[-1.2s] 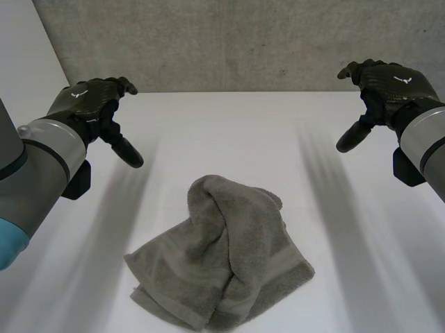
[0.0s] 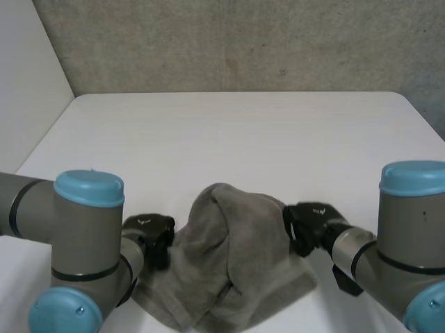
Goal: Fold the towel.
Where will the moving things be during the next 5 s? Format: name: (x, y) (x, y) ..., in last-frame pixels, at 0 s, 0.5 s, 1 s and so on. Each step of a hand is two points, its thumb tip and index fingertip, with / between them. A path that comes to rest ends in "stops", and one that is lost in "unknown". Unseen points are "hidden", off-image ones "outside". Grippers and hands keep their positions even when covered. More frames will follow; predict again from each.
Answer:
grey towel: (222, 259) (205, 245) (188, 231) (170, 216) (189, 158) (207, 100) (226, 42) (225, 153) (222, 167) (222, 167) (222, 163)
left hand: (163, 265)/(169, 243) (142, 243)/(148, 220) (122, 220)/(128, 197) (102, 198)/(107, 173) (94, 133)/(101, 116) (86, 69)/(95, 58) (78, 4)/(89, 0) (129, 173)/(135, 144) (116, 178)/(125, 123) (102, 207)/(106, 187) (102, 197)/(105, 179)
right hand: (298, 251)/(289, 232) (273, 236)/(266, 217) (249, 222)/(243, 201) (225, 207)/(220, 186) (264, 150)/(257, 129) (302, 93)/(294, 71) (341, 36)/(331, 14) (321, 189)/(307, 172) (343, 204)/(329, 185) (344, 201)/(332, 181) (362, 168)/(352, 147)

